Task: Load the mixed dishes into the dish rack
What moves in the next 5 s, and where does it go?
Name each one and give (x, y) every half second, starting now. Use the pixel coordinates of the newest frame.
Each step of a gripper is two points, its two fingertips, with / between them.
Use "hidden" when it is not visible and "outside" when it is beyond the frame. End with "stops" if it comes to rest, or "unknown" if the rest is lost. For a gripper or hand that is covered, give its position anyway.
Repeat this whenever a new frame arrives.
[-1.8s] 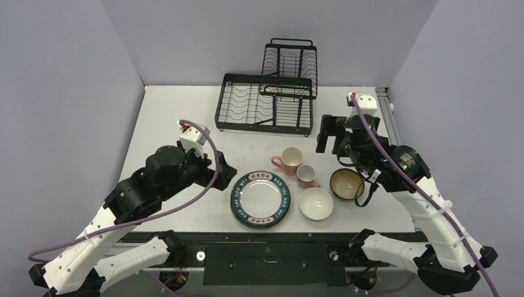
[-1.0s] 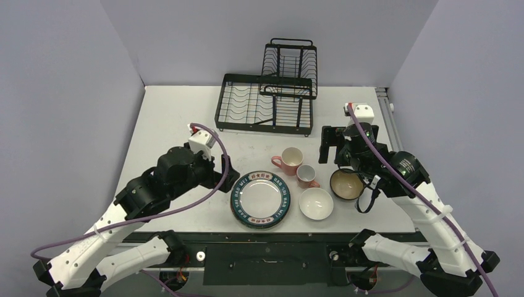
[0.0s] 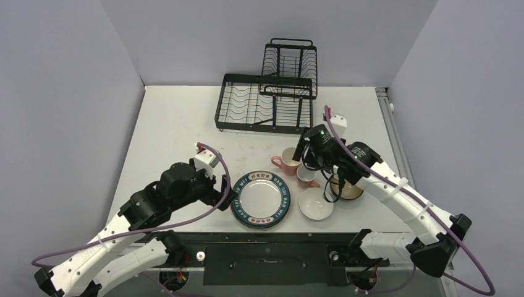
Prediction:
large pink mug: (289, 161) (289, 161) (289, 161) (289, 161) (288, 161) (288, 162) (286, 162) (286, 162) (281, 152) (271, 147) (265, 150)
small pink mug with grey interior: (307, 176) (307, 176) (307, 176) (307, 176) (307, 176) (307, 176) (308, 175) (309, 174) (304, 162) (296, 154) (289, 153)
robot's left gripper: (217, 182)/(237, 193) (218, 186)/(237, 199) (217, 185)/(235, 199) (217, 185)/(235, 199) (217, 185)/(235, 199) (217, 186)/(235, 199) (216, 185)/(235, 198) (214, 183)/(233, 196) (202, 178)/(225, 188) (183, 174)/(209, 179) (179, 174)/(205, 178)
robot's right gripper: (297, 154)/(316, 160) (294, 158)/(308, 167) (293, 163)/(305, 171) (295, 160)/(307, 168) (294, 162)/(303, 169) (294, 165)/(299, 169) (297, 167)/(299, 168) (298, 167)/(300, 168) (293, 152)/(295, 153) (279, 141)/(281, 141) (282, 150)/(285, 150)

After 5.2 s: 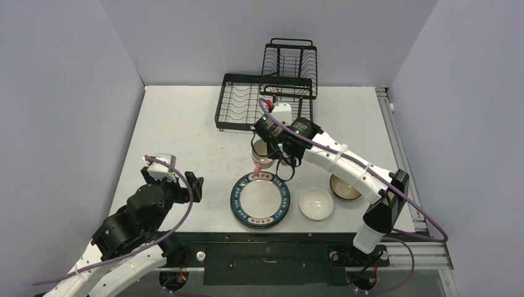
large pink mug: (263, 154) (233, 162) (221, 176) (210, 189) (203, 197) stops
small pink mug with grey interior: (287, 156) (255, 158) (241, 167) (227, 175) (218, 181) stops
robot's left gripper: (176, 174)/(202, 178) (160, 177)/(186, 177) (153, 179)/(178, 177) (152, 179)/(177, 177) (151, 179)/(176, 177) (151, 179)/(176, 177) (151, 179)/(176, 177) (152, 179)/(177, 177) (152, 179)/(177, 177) (153, 178)/(179, 176) (157, 177)/(182, 176)
robot's right gripper: (275, 153)/(277, 153) (243, 157)/(245, 157) (217, 170)/(219, 169) (208, 182)/(209, 180) (209, 188)/(210, 187) (210, 190)/(211, 189) (204, 189)/(208, 185) (204, 187)/(211, 180) (208, 170)/(217, 161) (235, 148)/(246, 139) (261, 118)/(277, 107)

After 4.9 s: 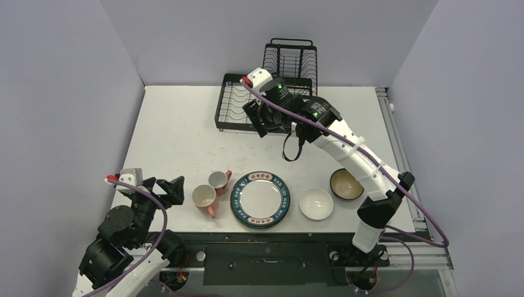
black wire dish rack: (268, 93) (268, 93) (268, 93) (268, 93) (268, 93) (268, 93) (268, 98) (269, 104) (271, 109) (276, 116) (276, 119)
robot's right gripper: (258, 124)/(274, 114) (274, 103)/(291, 89) (281, 94)/(295, 78) (282, 96)/(295, 80) (282, 97)/(293, 83) (285, 94)/(290, 88) (280, 100)/(280, 100) (276, 103)/(277, 102) (266, 111)/(267, 110) (262, 118)/(262, 117) (257, 119)/(258, 119)

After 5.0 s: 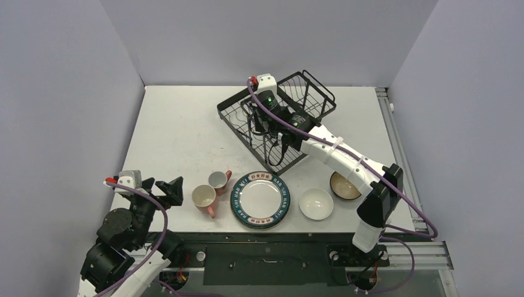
robot's right gripper: (257, 119)/(257, 119) (246, 115)/(247, 115) (245, 118)/(255, 117) (272, 102)/(284, 101) (307, 91)/(319, 88) (313, 87)/(323, 85) (311, 90)/(311, 90) (312, 92)/(312, 92) (316, 100)/(316, 100) (313, 100)/(315, 101) (312, 100)/(326, 102)

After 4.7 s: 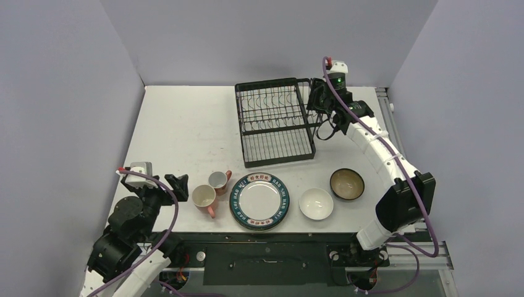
robot's left gripper: (160, 176)/(186, 175) (164, 168)/(190, 168) (180, 163)/(205, 167) (200, 184)/(220, 184) (210, 197)/(225, 194) (223, 210)/(242, 210) (230, 208)/(243, 207) (231, 207)/(238, 205) stops
robot's right gripper: (309, 101)/(319, 103) (314, 100)/(328, 102) (312, 121)/(326, 122) (311, 154)/(322, 152) (301, 174)/(311, 171) (298, 176)/(308, 174) (298, 179)/(306, 178) (295, 179)/(302, 177) stops

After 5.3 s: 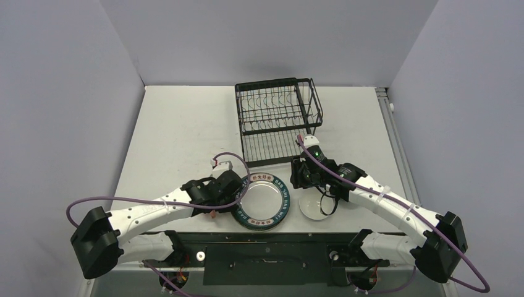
white plate with patterned green rim: (261, 200) (265, 201) (267, 202) (269, 202) (269, 201) (271, 199) (276, 198) (283, 193) (292, 183) (299, 173) (306, 160)
robot's left gripper: (234, 207)/(236, 206) (237, 206)/(238, 206) (239, 205)/(240, 205) (241, 205)/(241, 205) (243, 205)/(243, 205) (244, 204)/(244, 204) (243, 205)/(249, 205) (242, 195)/(255, 195) (236, 186)/(254, 187) (226, 180)/(249, 185) (216, 177)/(239, 184)
robot's right gripper: (292, 180)/(298, 179) (291, 188)/(297, 186) (287, 194)/(293, 193) (284, 200)/(288, 200) (280, 200)/(283, 200) (280, 196)/(280, 196) (287, 194)/(287, 194) (295, 190)/(295, 190) (304, 178)/(304, 178) (312, 170)/(312, 170) (323, 151)/(323, 151)

